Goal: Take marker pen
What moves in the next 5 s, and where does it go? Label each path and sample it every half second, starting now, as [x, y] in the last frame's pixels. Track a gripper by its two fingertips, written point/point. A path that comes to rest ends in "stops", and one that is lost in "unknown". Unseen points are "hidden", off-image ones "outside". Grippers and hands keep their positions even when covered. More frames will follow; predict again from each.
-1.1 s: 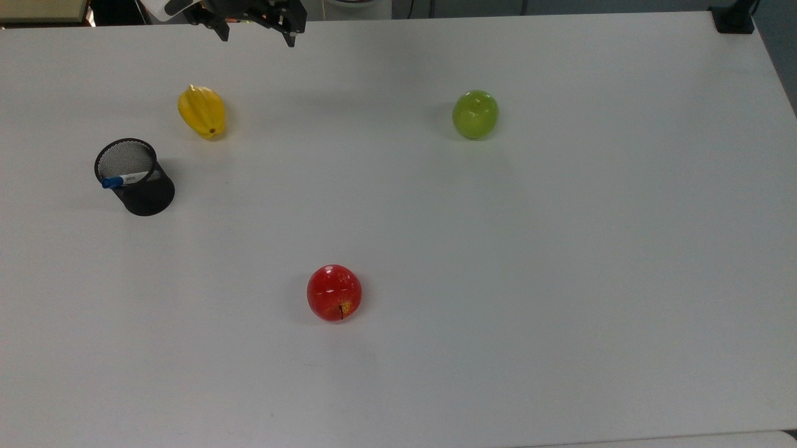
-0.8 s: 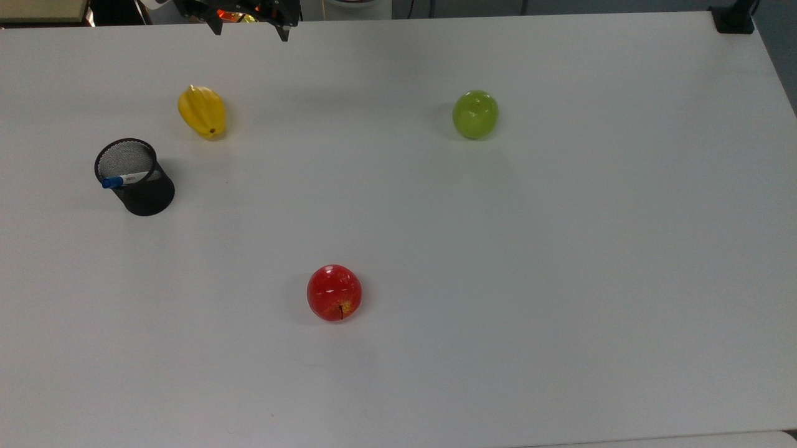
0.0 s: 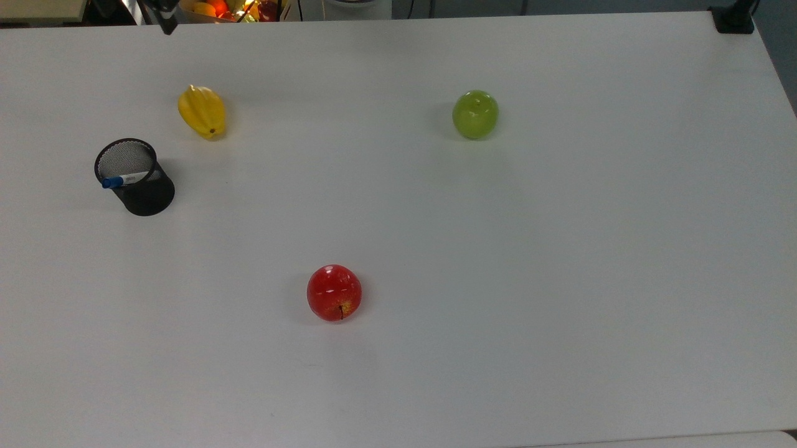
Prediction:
white marker with blue cap: [132, 178] [132, 178] [132, 178] [132, 178] [132, 178] [131, 178] [131, 178] [128, 178] [125, 175] [107, 165] [84, 137]
gripper: [113, 14]/[170, 30] [27, 37]/[72, 64] [17, 77]/[50, 106] [28, 114]/[68, 140] [69, 148]/[107, 168] [87, 162]/[117, 177] [88, 162]/[131, 182] [96, 170]/[134, 187] [107, 178]/[118, 183] [86, 171]/[96, 176] [48, 138]/[57, 144]

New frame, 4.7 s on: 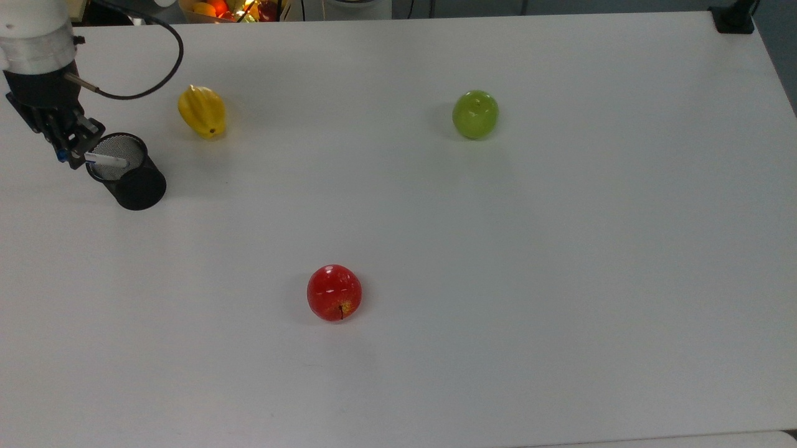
white marker with blue cap: [93, 158] [78, 122] [156, 92] [233, 68] [286, 67] [313, 82] [340, 98] [346, 109] [348, 109] [338, 111] [351, 110]
gripper: [68, 160]/[78, 165] [46, 118]/[55, 124] [118, 84]/[128, 88] [222, 78]/[233, 79] [281, 90]/[292, 90] [308, 106]/[318, 105] [328, 111]/[338, 110] [329, 115]/[342, 114] [325, 116]/[343, 115] [268, 100]/[321, 100] [208, 42]/[268, 50]

